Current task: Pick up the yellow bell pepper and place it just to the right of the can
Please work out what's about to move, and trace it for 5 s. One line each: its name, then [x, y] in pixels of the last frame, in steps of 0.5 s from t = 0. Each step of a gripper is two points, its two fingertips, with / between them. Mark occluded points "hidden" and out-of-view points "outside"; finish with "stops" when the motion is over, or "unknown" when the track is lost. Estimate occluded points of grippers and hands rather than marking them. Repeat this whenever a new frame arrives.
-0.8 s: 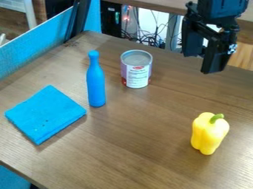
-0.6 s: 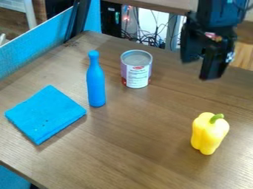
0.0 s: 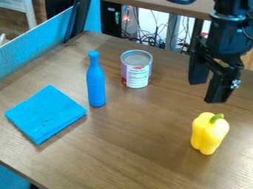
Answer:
yellow bell pepper: [209, 133] [209, 133] [209, 133] [209, 134] [207, 134] [208, 129] [210, 109] [193, 94] [175, 80] [166, 78] [163, 85]
black robot gripper: [198, 83]/[215, 102] [213, 100]/[229, 122] [210, 107]/[225, 130] [211, 114]/[222, 130] [214, 117]/[220, 126] [218, 111]/[221, 118] [219, 91]/[222, 98] [200, 77]/[203, 83] [181, 63]/[184, 69] [171, 62]/[174, 68] [166, 64]/[177, 77]

